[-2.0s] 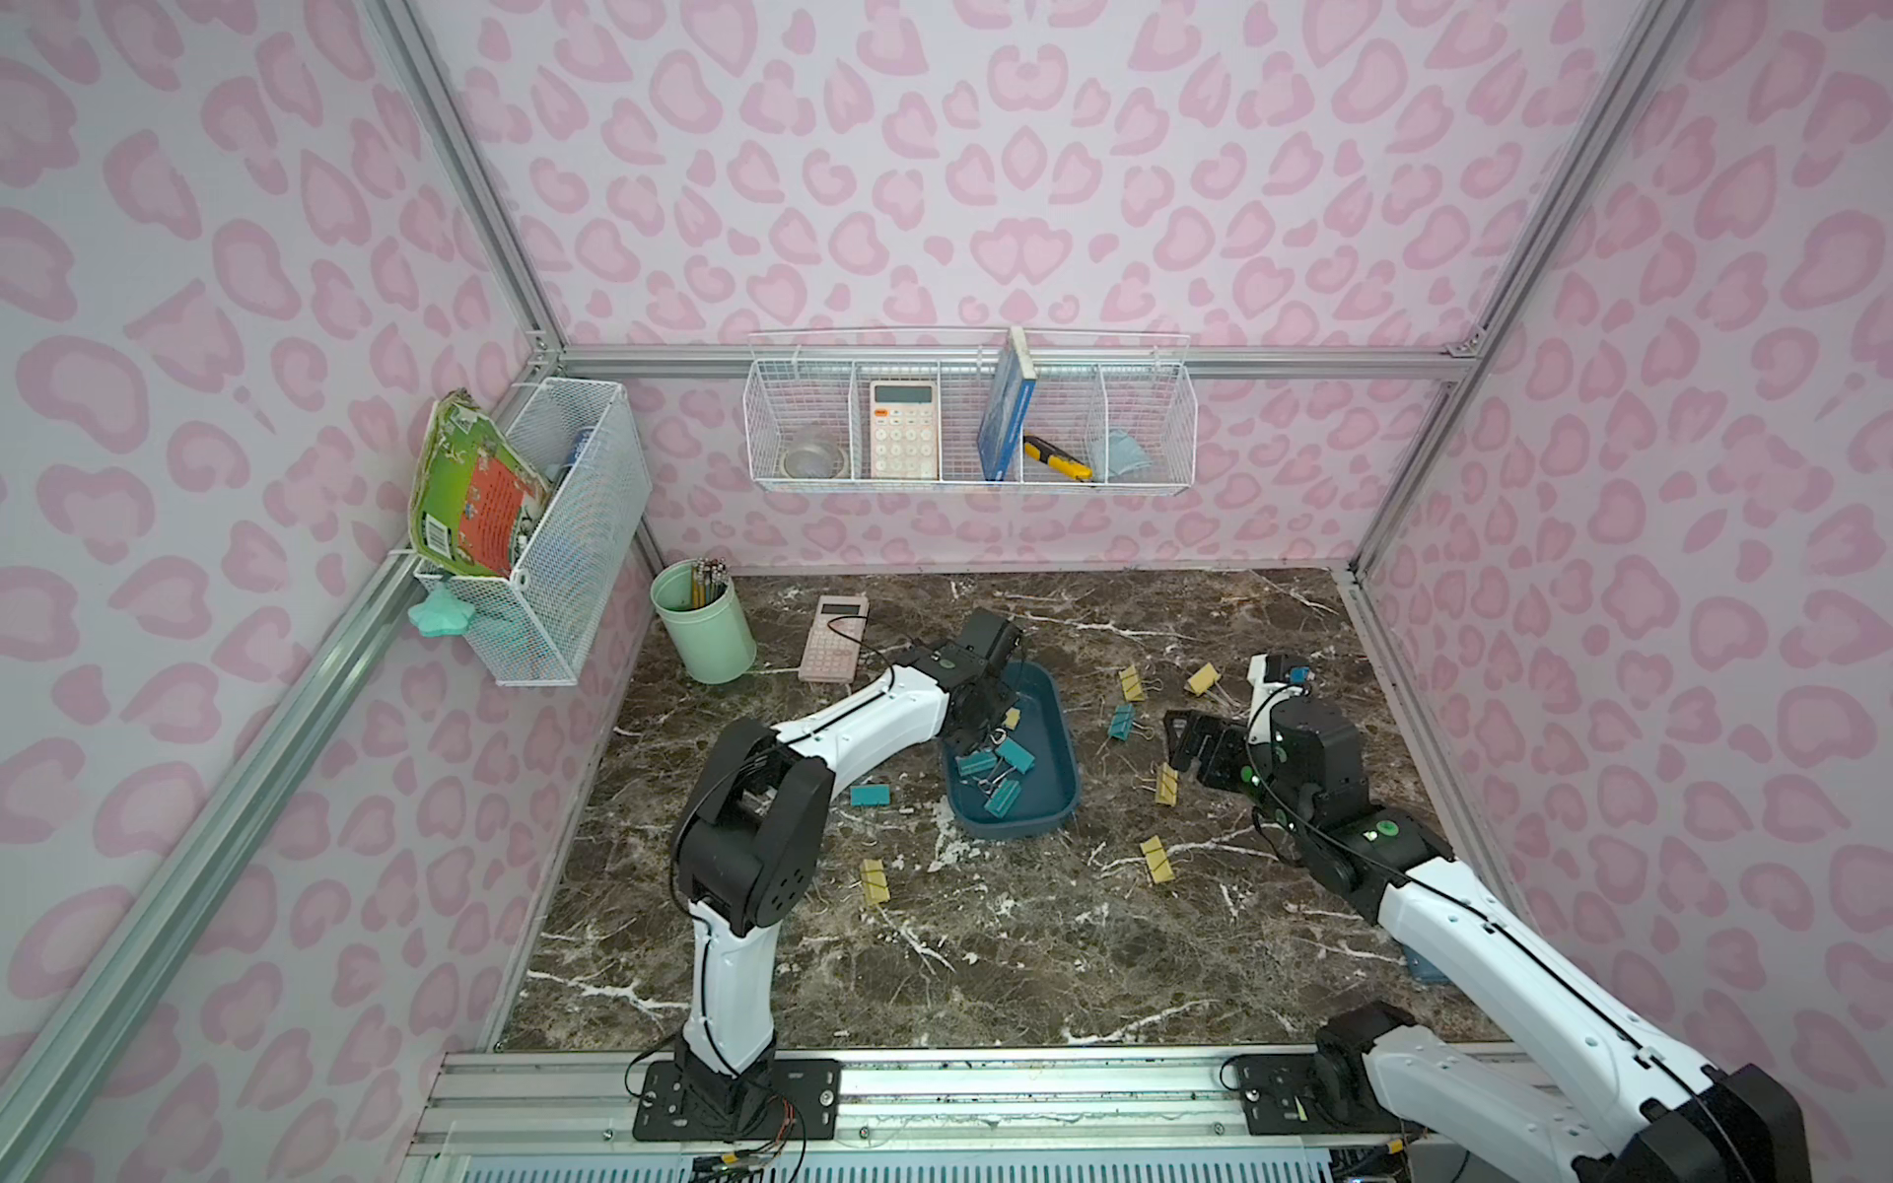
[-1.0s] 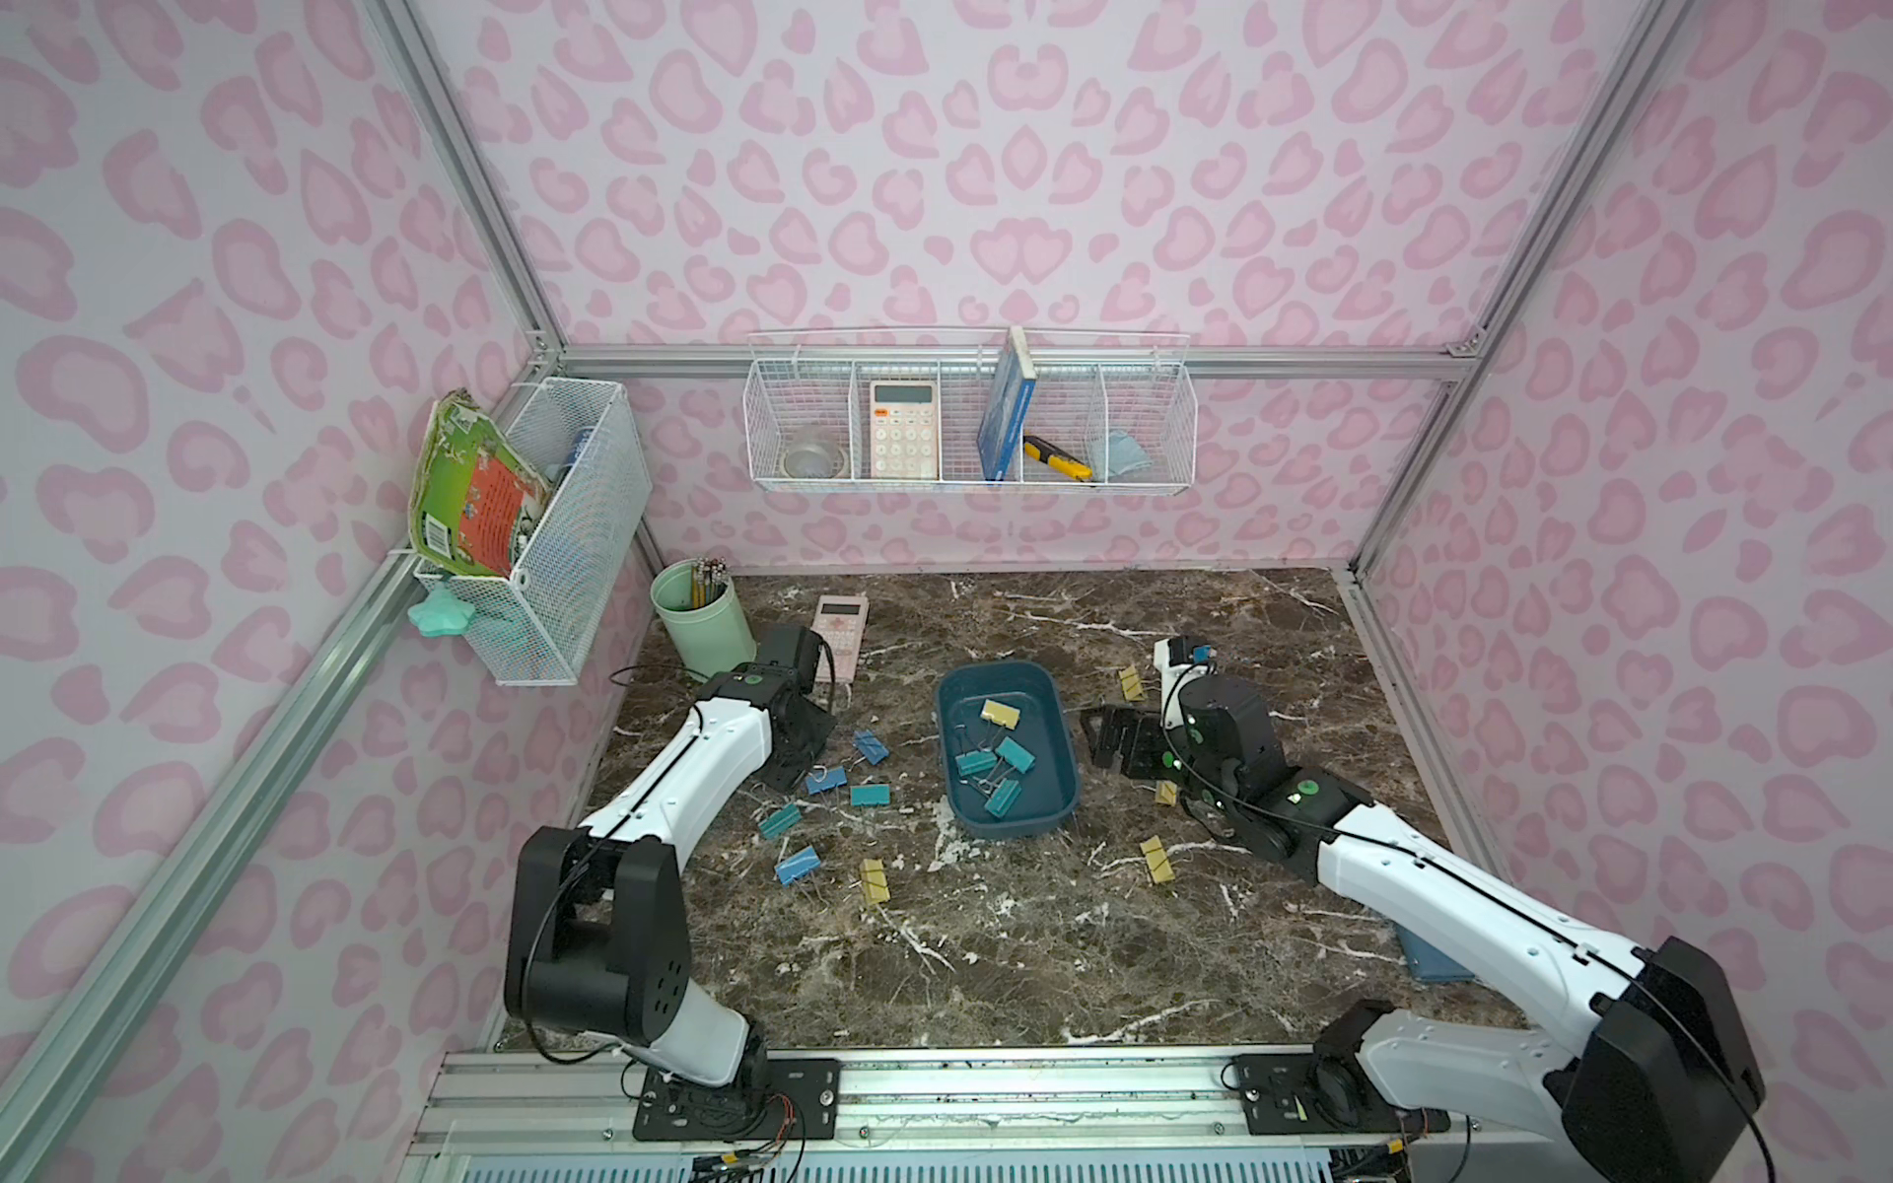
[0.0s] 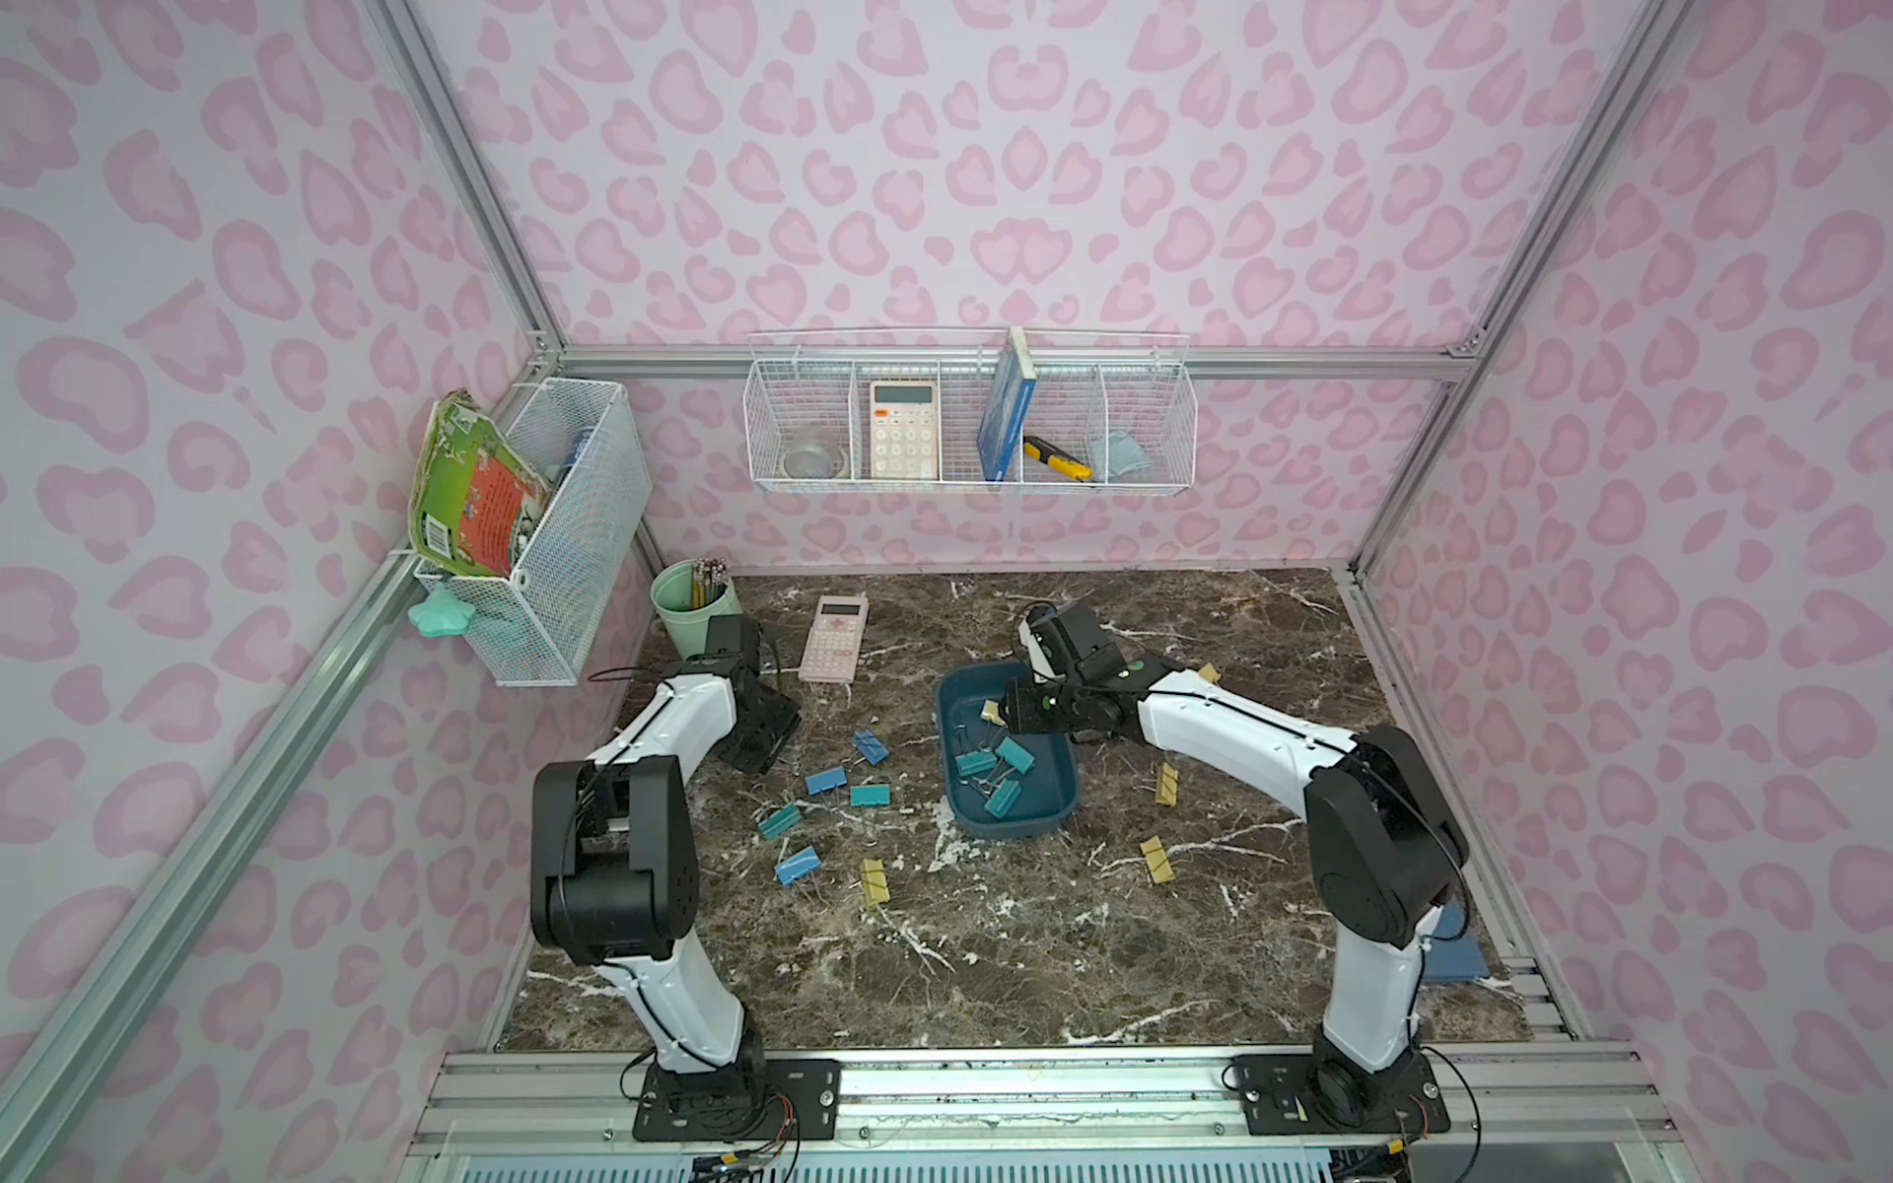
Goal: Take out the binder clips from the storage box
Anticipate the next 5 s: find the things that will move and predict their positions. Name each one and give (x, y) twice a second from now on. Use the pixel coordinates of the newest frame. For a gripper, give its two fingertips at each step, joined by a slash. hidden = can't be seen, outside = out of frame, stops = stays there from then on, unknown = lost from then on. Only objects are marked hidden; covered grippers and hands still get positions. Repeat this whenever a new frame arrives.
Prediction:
yellow binder clip: (1000, 713) hidden hidden hidden (1013, 708) (1111, 718) (1210, 728) hidden (1233, 816) hidden hidden
robot's left gripper: (771, 753)/(786, 730) (789, 747)/(813, 714) (789, 742)/(815, 707) (787, 753)/(814, 717) (788, 746)/(817, 709) (807, 738)/(847, 695) (848, 734)/(906, 685) (866, 730)/(927, 685) (881, 740)/(943, 698) (831, 763)/(898, 719) (797, 804)/(867, 757)
robot's right gripper: (1001, 708)/(1033, 707) (987, 714)/(1005, 715) (988, 729)/(1004, 730) (986, 720)/(1001, 721) (1001, 714)/(1003, 714) (1060, 682)/(1063, 683) (1221, 756)/(1223, 758) (1234, 843)/(1237, 845) (1164, 745)/(1191, 751) (1014, 699)/(1035, 697) (981, 727)/(994, 724)

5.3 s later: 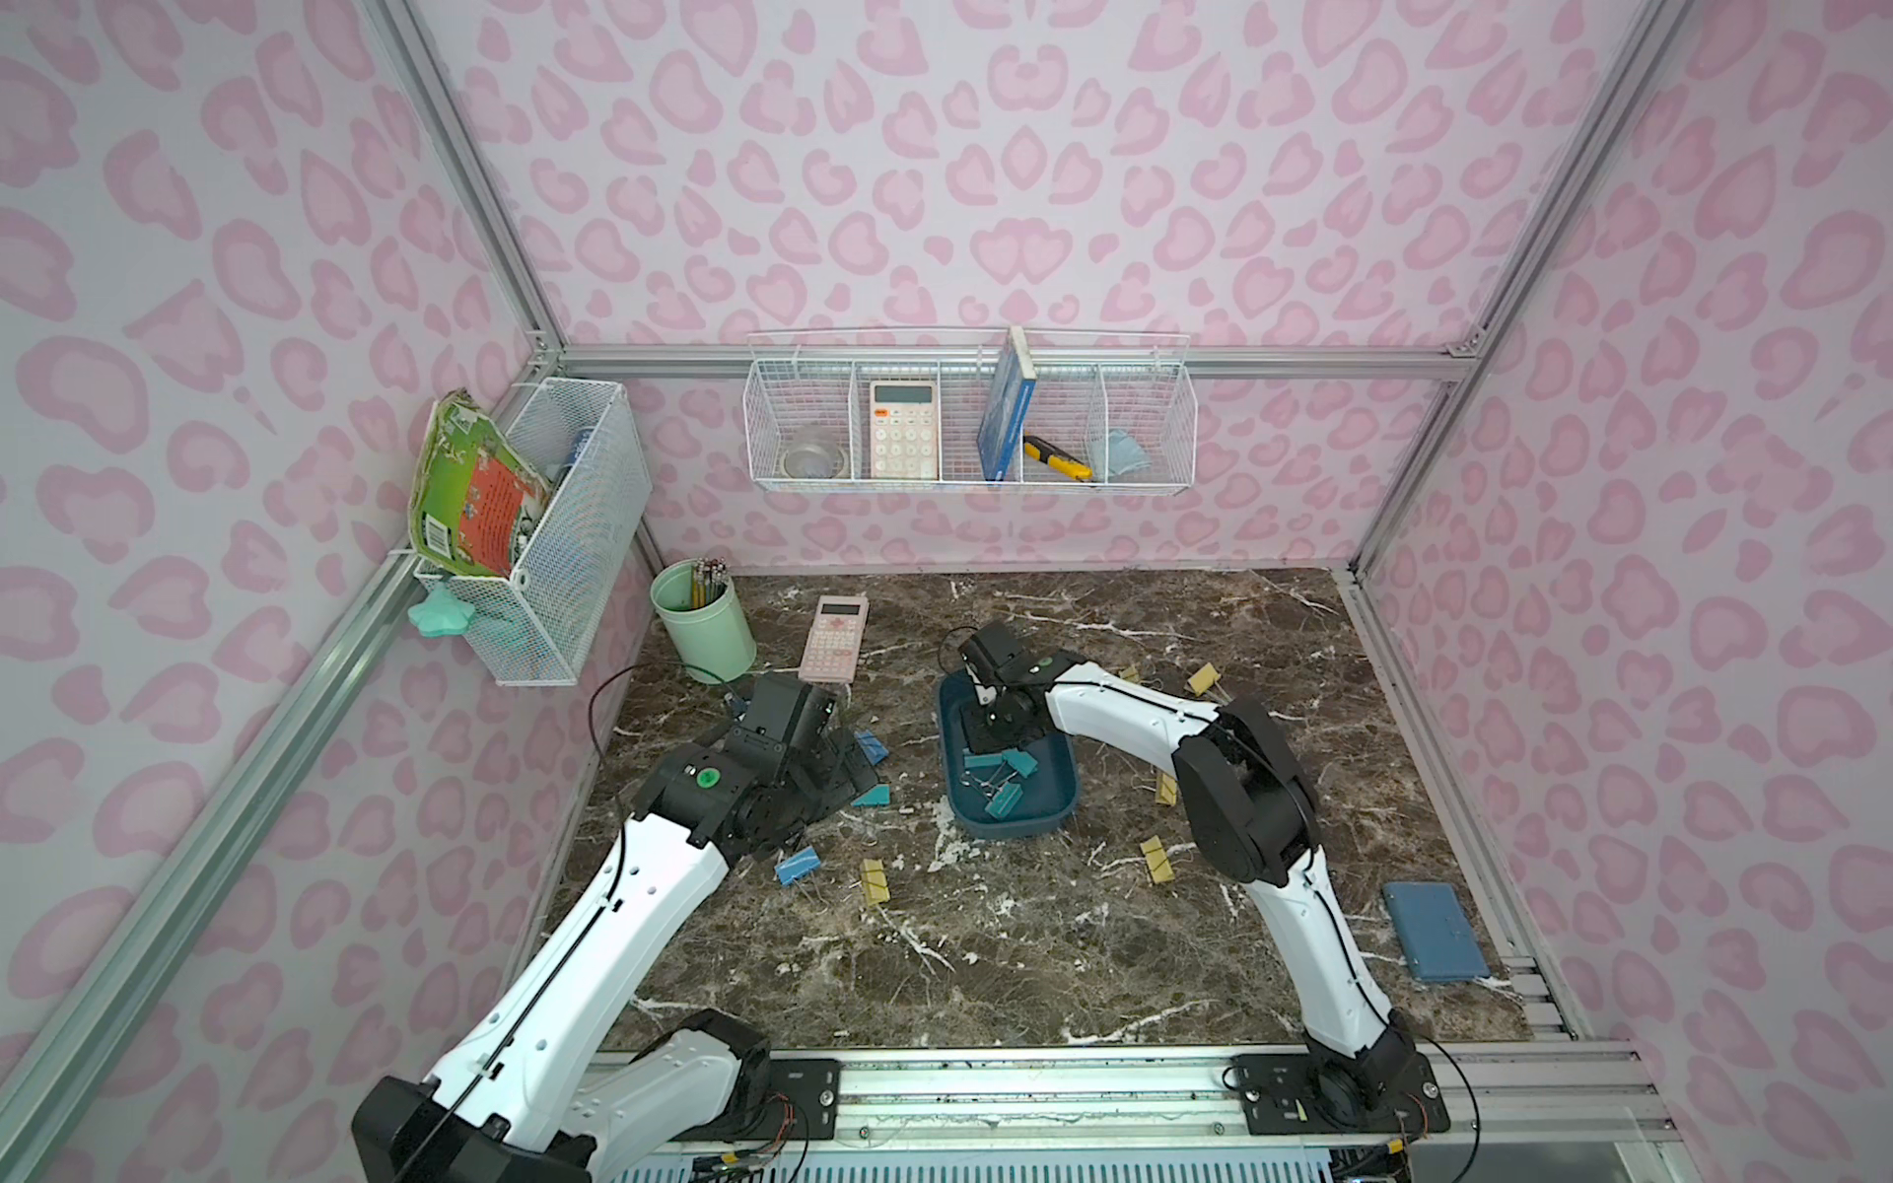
teal binder clip: (982, 760) (1053, 740) (1133, 745) (1247, 825) (1270, 807) (1275, 793) (1275, 793) (1275, 793) hidden hidden hidden
robot's left gripper: (793, 810)/(863, 762) (795, 814)/(864, 766) (846, 781)/(913, 739) (890, 759)/(956, 723) (889, 759)/(955, 725) (957, 741)/(990, 732) (984, 752)/(1004, 754) (991, 768)/(1010, 773) (1000, 756)/(1001, 756) (936, 746)/(937, 745) (779, 842)/(781, 841)
robot's right gripper: (976, 738)/(988, 736) (992, 695)/(994, 695) (1131, 719)/(1133, 719) (1260, 805)/(1263, 807) (1300, 775)/(1302, 777) (1270, 742)/(1298, 757) (1182, 721)/(1243, 739) (1179, 729)/(1250, 752) (1178, 731)/(1250, 754) (1121, 722)/(1192, 734) (1077, 724)/(1147, 728)

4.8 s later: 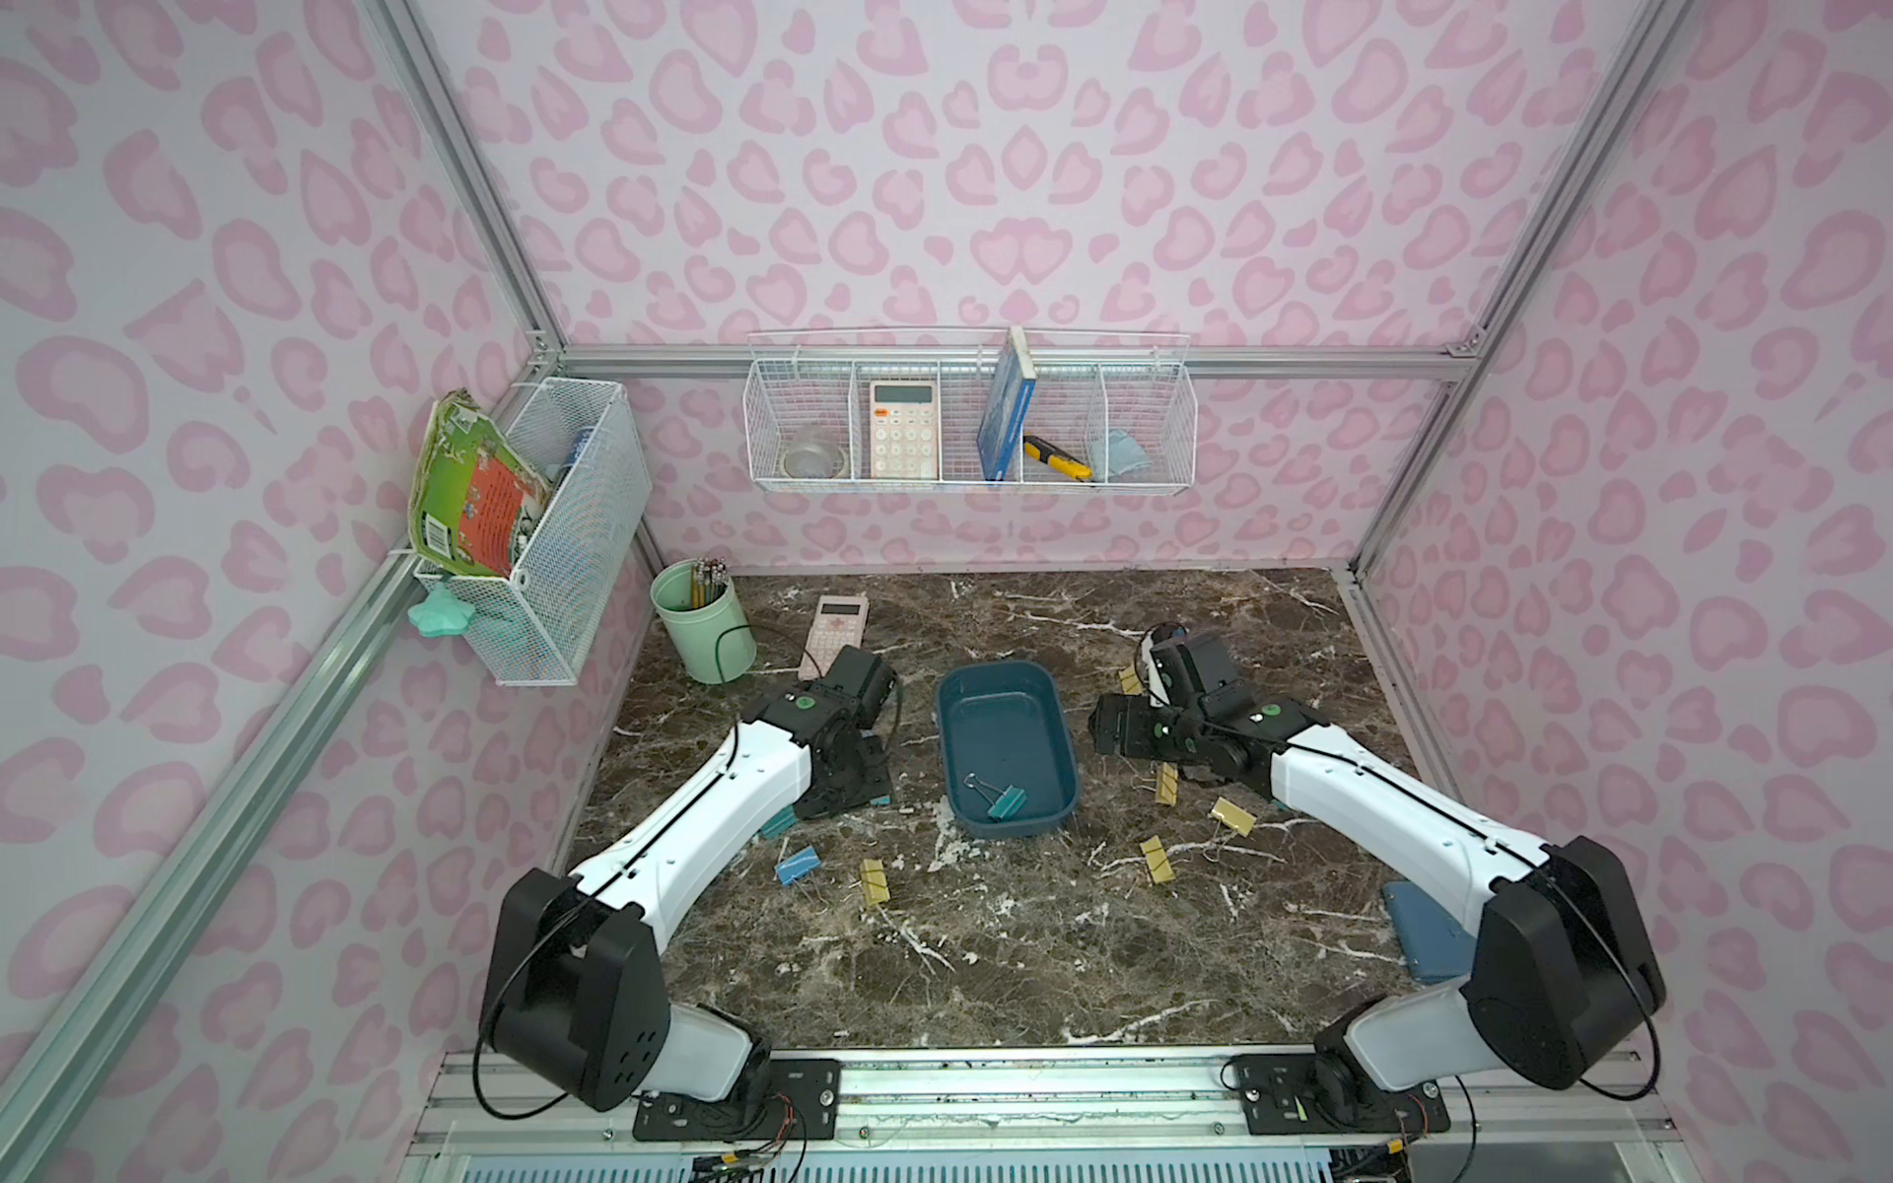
teal storage box: (1006, 748) (1006, 748) (1006, 748) (1009, 745) (1019, 736) (1029, 728) (1041, 740) (1058, 795) (1031, 785) (1019, 773) (1009, 763)
teal binder clip: (1006, 801) (1006, 801) (1006, 801) (1006, 800) (1008, 794) (1010, 788) (1022, 777) (1054, 756) (1026, 746) (1014, 733) (1006, 724)
robot's left gripper: (853, 793)/(855, 793) (737, 873)/(738, 872) (737, 883)/(750, 871) (722, 846)/(765, 802) (749, 801)/(815, 750) (749, 814)/(816, 762) (752, 807)/(819, 756) (761, 812)/(826, 761) stops
robot's right gripper: (1090, 723)/(1160, 730) (1077, 723)/(1146, 727) (1092, 726)/(1164, 731) (1108, 715)/(1183, 720) (1050, 738)/(1092, 733) (1051, 754)/(1055, 753) (1101, 737)/(1106, 737) (1120, 780)/(1125, 780) (1087, 777)/(1093, 777) (1053, 760)/(1081, 759) (1012, 704)/(1049, 701)

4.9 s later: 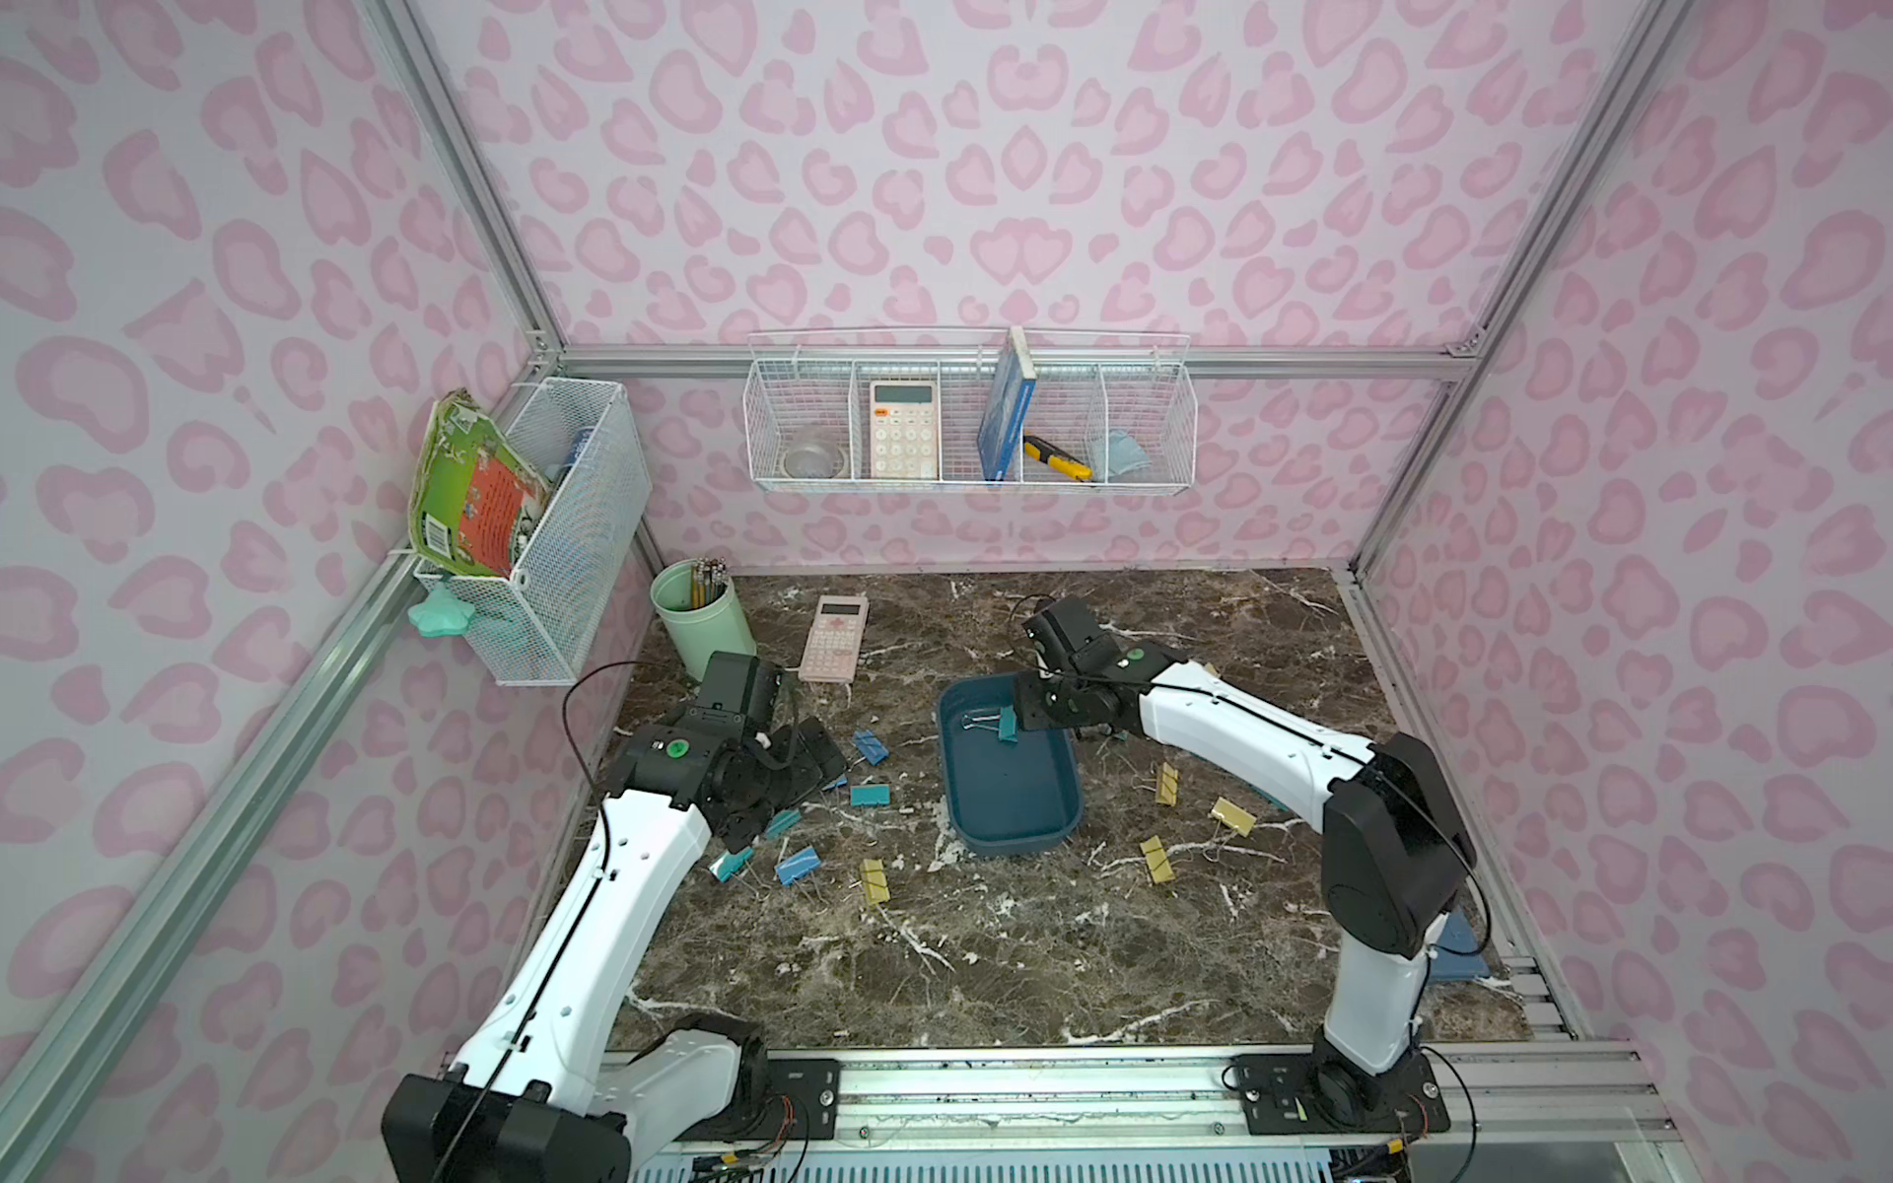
teal binder clip: (1006, 722) (1007, 732) (1009, 733) hidden (1035, 739) (1083, 770) (1116, 812) stops
robot's left gripper: (770, 808)/(837, 757) (777, 808)/(844, 759) (777, 809)/(845, 761) (778, 809)/(846, 762) (781, 806)/(849, 759) (803, 786)/(869, 741) (804, 783)/(871, 740) (769, 784)/(842, 740) (662, 799)/(739, 756) (670, 785)/(740, 751) (702, 747)/(772, 726)
robot's right gripper: (1017, 704)/(1055, 701) (980, 713)/(1008, 707) (965, 735)/(990, 725) (972, 733)/(973, 732) (984, 714)/(987, 713) (1080, 751)/(1082, 750) (1108, 790)/(1110, 790) (1088, 769)/(1112, 768) (1188, 698)/(1263, 709) (1266, 722)/(1349, 737) (1264, 723)/(1344, 730)

